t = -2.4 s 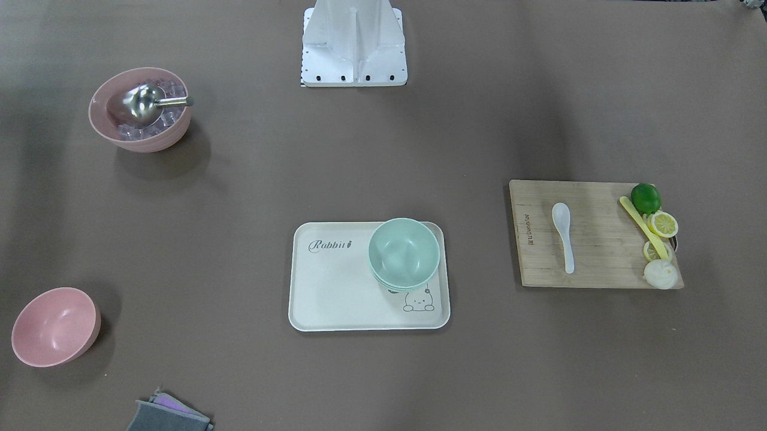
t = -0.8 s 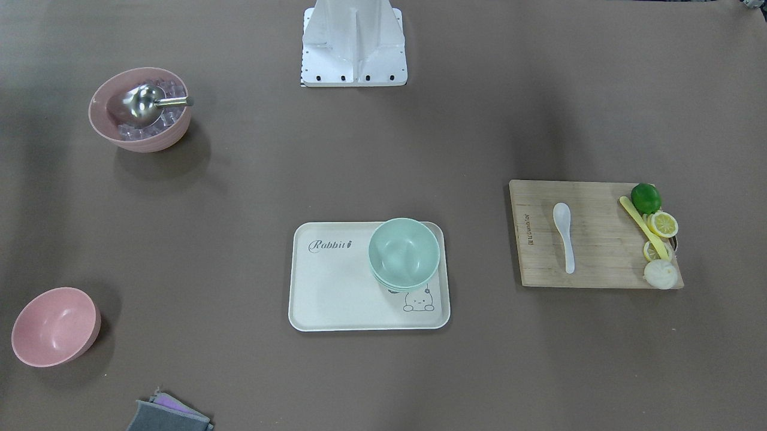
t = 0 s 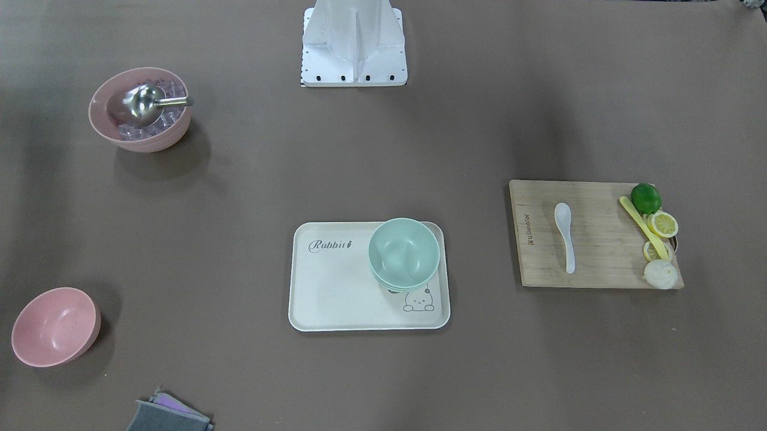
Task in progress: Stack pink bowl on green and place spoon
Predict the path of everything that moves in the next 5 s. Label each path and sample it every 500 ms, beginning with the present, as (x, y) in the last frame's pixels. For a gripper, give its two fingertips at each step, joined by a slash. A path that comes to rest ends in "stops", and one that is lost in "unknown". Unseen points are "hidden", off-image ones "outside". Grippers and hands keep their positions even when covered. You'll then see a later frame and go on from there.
robot's right gripper: outside outside outside outside outside outside outside (15, 308)/outside (41, 312)/outside (48, 311)/(11, 307) (37, 310)/(34, 310)

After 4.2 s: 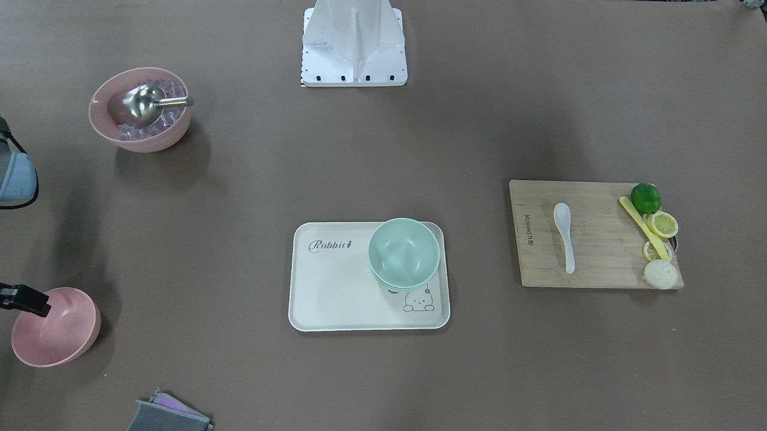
empty pink bowl: (56, 327) (60, 319) (61, 313) (58, 311) (78, 305) (111, 296) (142, 288) (158, 287) (172, 285) (184, 284) (196, 283)
robot's left gripper: outside outside outside outside/(726, 201) (674, 220)/(628, 218) (610, 230)/(567, 230) (591, 249)/(552, 249) (582, 248)/(547, 248) (576, 248)/(552, 248) (574, 247)/(556, 247) (566, 246)/(559, 246)
robot's right gripper: (47, 311)/(1, 306) (44, 311)/(22, 308) (37, 312)/(33, 311) (27, 309)/(24, 308) (40, 297)/(38, 297) (86, 283)/(84, 283) (117, 282)/(115, 281) (132, 280)/(130, 279) (152, 277)/(150, 276) (164, 276)/(162, 276) (168, 276)/(166, 275)

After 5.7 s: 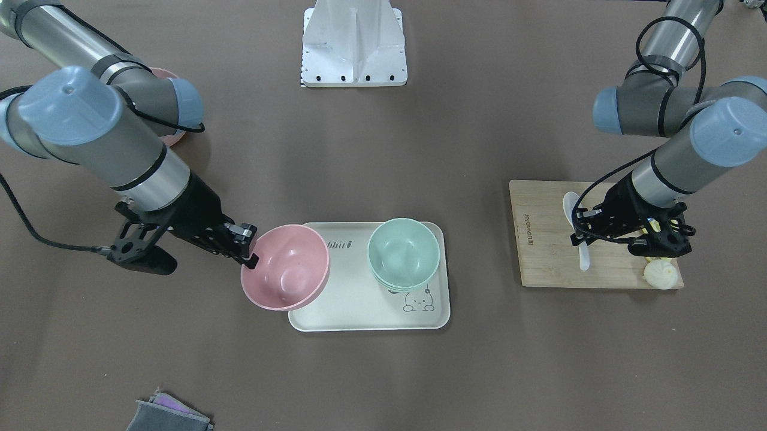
empty pink bowl: (285, 267) (345, 256) (388, 249) (394, 250) (400, 251) stops
white soup spoon: (576, 227) (578, 230) (579, 231) (579, 232) (580, 232) (569, 234) (522, 239) (475, 245) (440, 249) (411, 252) (413, 257)
robot's left gripper: (581, 242)/(573, 241) (582, 243)/(575, 243) (583, 245)/(576, 245) (583, 245)/(576, 245) (584, 245)/(576, 245) (582, 246)/(575, 245) (548, 254)/(540, 253) (481, 258)/(472, 256) (421, 257)/(413, 254) (414, 263)/(405, 260) (423, 267)/(393, 259)
robot's right gripper: (255, 265)/(253, 264) (324, 256)/(322, 256) (360, 246)/(358, 246) (374, 247)/(372, 246) (376, 246)/(373, 245) (385, 244)/(362, 243) (372, 254)/(331, 249) (298, 268)/(257, 264) (251, 273)/(211, 269) (241, 273)/(201, 269) (227, 271)/(188, 267)

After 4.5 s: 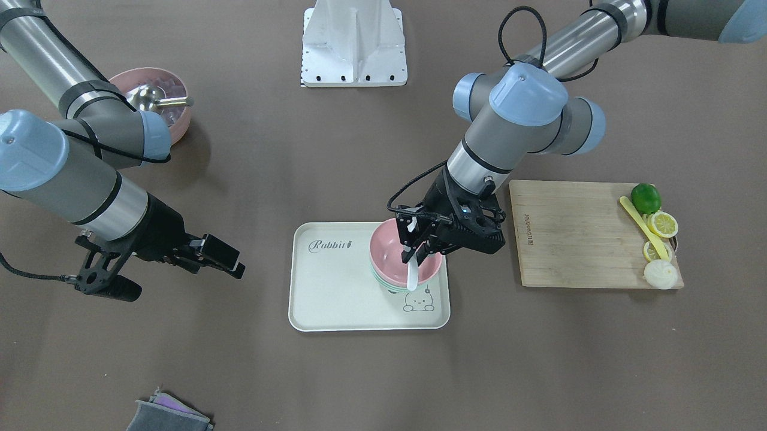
robot's left gripper: (414, 263)/(405, 260) (422, 267)/(393, 259) (530, 274)/(483, 267) (711, 249)/(649, 245) outside/(735, 215) outside/(751, 211) outside outside outside stops
robot's right gripper: (241, 273)/(201, 269) (228, 271)/(188, 267) (157, 273)/(119, 269) (29, 278)/outside outside outside outside outside stops

